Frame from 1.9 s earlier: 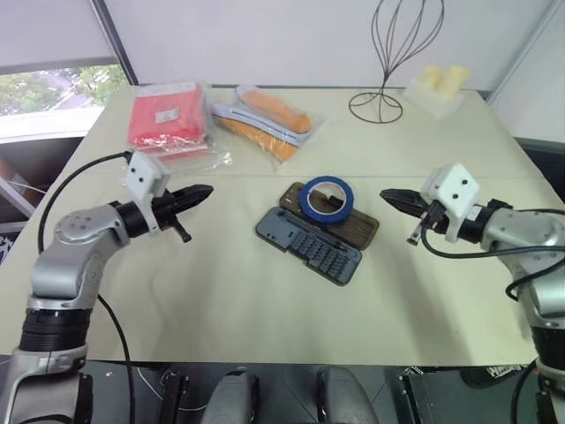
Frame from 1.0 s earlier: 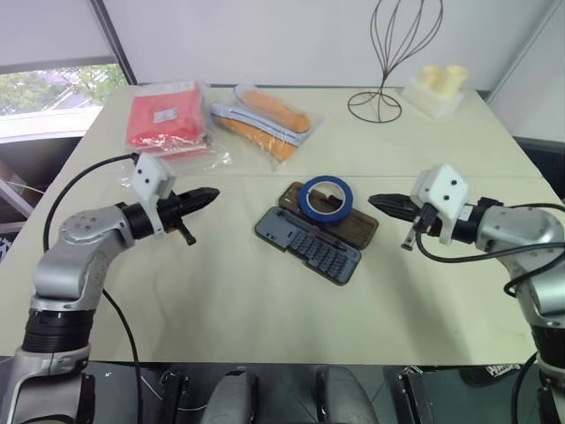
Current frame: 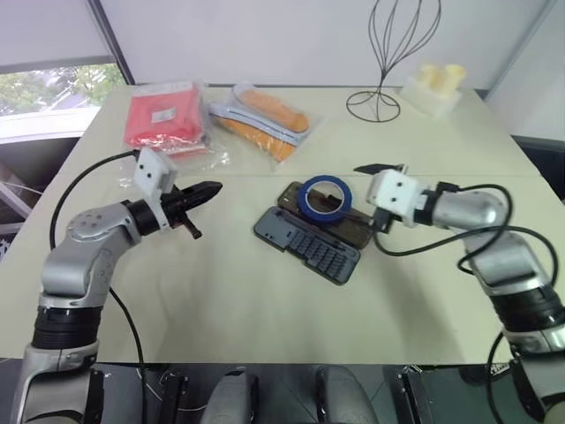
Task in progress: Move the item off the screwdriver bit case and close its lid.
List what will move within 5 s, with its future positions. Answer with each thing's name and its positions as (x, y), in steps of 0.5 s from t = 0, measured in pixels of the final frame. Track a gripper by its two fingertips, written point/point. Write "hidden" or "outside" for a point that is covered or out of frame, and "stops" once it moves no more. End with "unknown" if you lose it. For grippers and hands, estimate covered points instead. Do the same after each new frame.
blue tape roll: (326, 200) (326, 200) (326, 200) (326, 199) (340, 183) (374, 148) (494, 165) (518, 211) (517, 221) stops
right gripper: (353, 170)/(342, 215) (333, 185)/(324, 225) (332, 189)/(324, 225) (329, 196)/(325, 221) (339, 188)/(337, 206) (365, 165)/(363, 172) (484, 176)/(486, 179) (504, 201)/(509, 202) (470, 185)/(520, 183) (391, 180)/(384, 201) (366, 187)/(349, 208)

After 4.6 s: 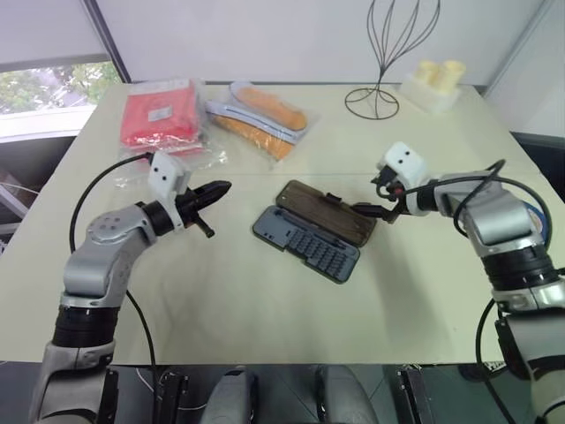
screwdriver bit case with brown lid: (317, 232) (315, 231) (314, 229) (313, 228) (305, 238) (300, 261) (300, 266) (299, 270) stops
left gripper: (231, 183)/(231, 185) (230, 185)/(230, 188) (229, 187)/(229, 190) (229, 189)/(229, 192) (227, 188)/(227, 191) (227, 186)/(227, 189) (228, 187)/(228, 190) (229, 188)/(229, 190) (237, 201)/(237, 204) (272, 261)/(272, 264) (265, 293)/(265, 296)
right gripper: (373, 180)/(350, 208) (365, 189)/(349, 208) (357, 197)/(348, 208) (350, 204)/(347, 208) (340, 206)/(338, 209) (319, 216)/(318, 218) (317, 213)/(318, 228) (318, 208)/(320, 239) (321, 203)/(323, 243) (325, 192)/(325, 232) (320, 198)/(316, 238)

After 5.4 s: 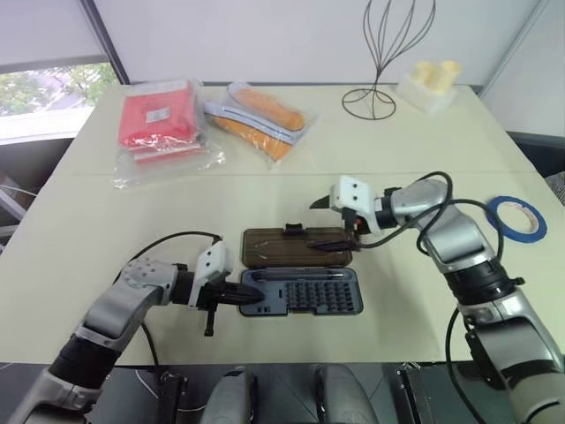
left gripper: (265, 296)/(265, 299) (267, 296)/(267, 299) (267, 296)/(267, 298) (267, 295)/(267, 297) (264, 288)/(264, 290) (248, 255)/(248, 257) (233, 222)/(233, 225) (237, 219)/(237, 222) (252, 237)/(252, 239) (260, 241)/(260, 244) (272, 253)/(271, 255)
right gripper: (309, 208)/(306, 246) (308, 204)/(302, 236) (313, 207)/(307, 236) (312, 220)/(309, 234) (312, 227)/(311, 232) (311, 224)/(310, 228) (309, 220)/(309, 224) (308, 218)/(309, 221) (310, 203)/(311, 237) (360, 185)/(353, 231) (382, 187)/(369, 233)

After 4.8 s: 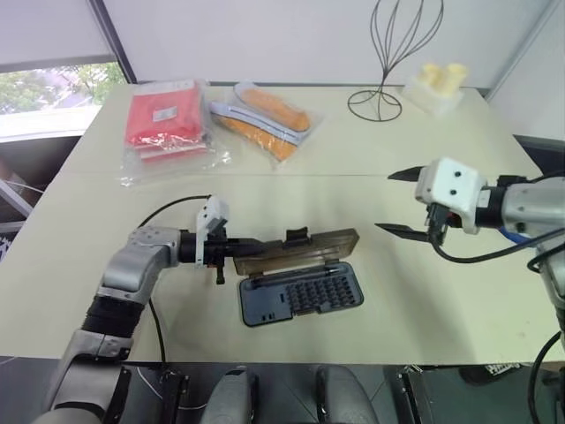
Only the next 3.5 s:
screwdriver bit case with brown lid: (299, 276) (301, 284) (302, 291) stops
left gripper: (267, 246)/(267, 248) (278, 263)/(278, 266) (288, 281)/(288, 284) (294, 269)/(294, 271) (299, 251)/(299, 254) (309, 257)/(309, 260) (308, 259)/(307, 261) (306, 261)/(305, 263)
right gripper: (388, 178)/(374, 224) (374, 200)/(360, 246) (361, 223)/(346, 269) (338, 276)/(331, 304) (317, 324)/(317, 328) (297, 313)/(296, 316) stops

